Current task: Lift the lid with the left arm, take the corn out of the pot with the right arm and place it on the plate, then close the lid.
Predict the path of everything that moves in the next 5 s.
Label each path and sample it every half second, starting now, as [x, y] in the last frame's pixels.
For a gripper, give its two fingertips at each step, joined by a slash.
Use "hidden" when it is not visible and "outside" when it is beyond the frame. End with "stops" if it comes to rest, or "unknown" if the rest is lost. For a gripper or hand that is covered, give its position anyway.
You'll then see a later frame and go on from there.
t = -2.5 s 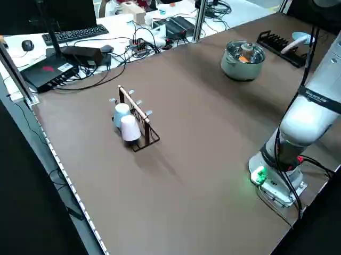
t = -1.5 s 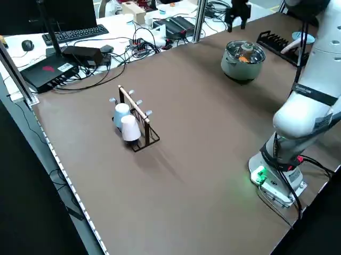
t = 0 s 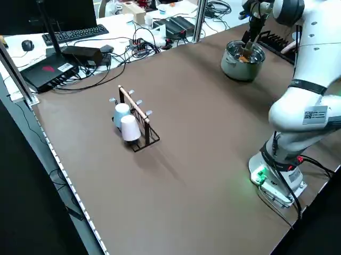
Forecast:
glass pot lid: [246, 52] [246, 52] [246, 51] [247, 49] [237, 43] [217, 33] [202, 35] [195, 46] [192, 53] [192, 56] [192, 58]
left gripper: [242, 47]/[247, 53] [244, 47]/[247, 51] [245, 46]/[247, 49] [247, 44]/[249, 47] [236, 37]/[239, 39] [215, 26]/[219, 26] [200, 28]/[205, 28] [193, 40]/[199, 39] [190, 48]/[197, 46] [190, 51]/[197, 49] [190, 53]/[197, 51]
right gripper: outside outside outside outside outside outside outside outside [271, 14]/[277, 16] [254, 21]/[263, 23] [249, 38]/[258, 40]

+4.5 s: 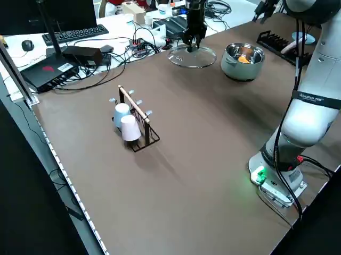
glass pot lid: [192, 56] [192, 58] [192, 59] [191, 59] [192, 59] [193, 59] [195, 58] [198, 57] [212, 52] [231, 46] [242, 46]
orange corn piece: [244, 60] [244, 60] [244, 60] [244, 60] [245, 60] [249, 52] [256, 34] [263, 15] hidden hidden hidden
left gripper: [190, 52]/[197, 49] [190, 54]/[197, 51] [189, 54]/[197, 51] [189, 54]/[197, 52] [190, 55]/[197, 52] [191, 54]/[199, 52] [193, 53]/[201, 51] [196, 52]/[203, 50] [210, 49]/[216, 46] [231, 43]/[235, 40] [242, 43]/[245, 40]
right gripper: [253, 22]/[262, 24] [249, 39]/[258, 41] [242, 49]/[253, 51] [236, 57]/[248, 61] [239, 59]/[247, 61] [244, 51]/[249, 53] [250, 32]/[255, 34] [256, 14]/[261, 15] outside outside outside

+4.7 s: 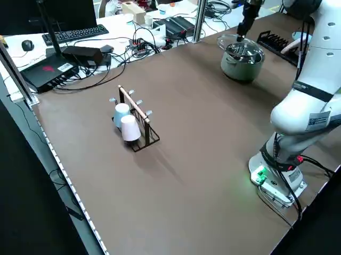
glass pot lid: [238, 44] [244, 46] [246, 48] [245, 49] stops
left gripper: [238, 41]/[241, 38] [245, 44]/[247, 40] [247, 46]/[248, 42] [246, 47]/[248, 43] [246, 48]/[248, 44] [244, 50]/[246, 44] [241, 53]/[244, 44] [238, 39]/[241, 33] [227, 23]/[234, 20] [212, 15]/[225, 13] [204, 14]/[218, 13]
right gripper: outside outside outside outside [298, 33]/[305, 35] [298, 34]/[306, 36] [297, 34]/[308, 38] [296, 33]/[308, 37] [295, 29]/[308, 32] [294, 25]/[308, 28] outside

